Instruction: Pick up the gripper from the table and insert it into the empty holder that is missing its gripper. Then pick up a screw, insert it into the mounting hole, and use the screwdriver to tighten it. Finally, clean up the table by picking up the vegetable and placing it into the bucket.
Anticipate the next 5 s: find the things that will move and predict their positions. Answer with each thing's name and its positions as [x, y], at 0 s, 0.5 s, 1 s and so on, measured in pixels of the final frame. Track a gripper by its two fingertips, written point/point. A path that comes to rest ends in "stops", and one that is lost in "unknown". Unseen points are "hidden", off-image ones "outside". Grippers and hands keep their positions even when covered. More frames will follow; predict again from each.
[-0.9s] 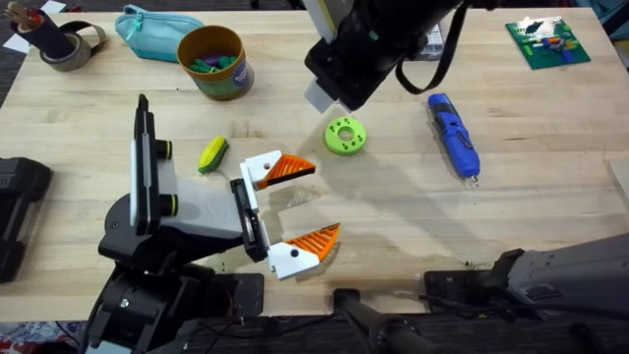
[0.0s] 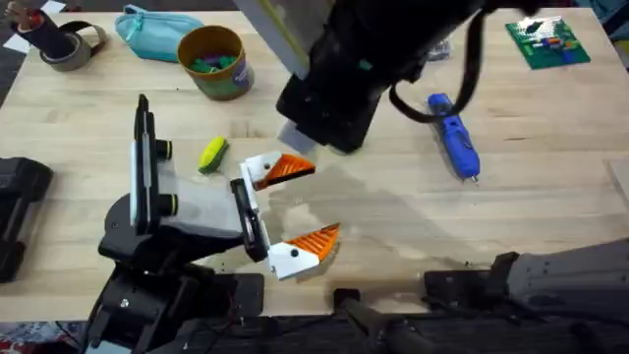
robot's right gripper: [297, 133]/[297, 133] [258, 152]/[258, 152] [266, 160]/[266, 160] [269, 161]/[269, 161] [269, 161]/[269, 161] [270, 159]/[270, 159] [269, 158]/[269, 158] [266, 159]/[266, 159] stops

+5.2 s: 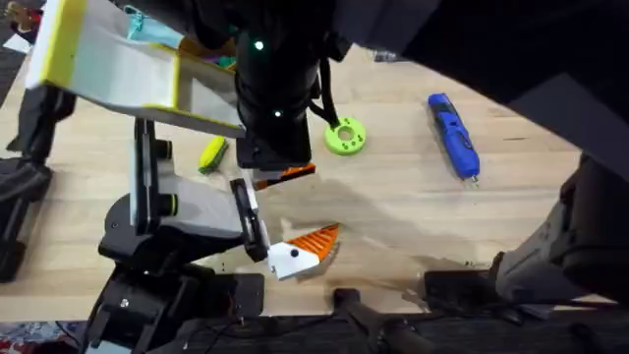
robot's right gripper: [266, 162]/[266, 162] [266, 164]/[266, 164] [268, 167]/[268, 167] [268, 168]/[268, 168] [267, 169]/[267, 169] [267, 169]/[267, 169] [267, 169]/[267, 169] [269, 200]/[265, 140] [275, 197]/[271, 127] [327, 193]/[323, 118] [340, 218]/[339, 151]

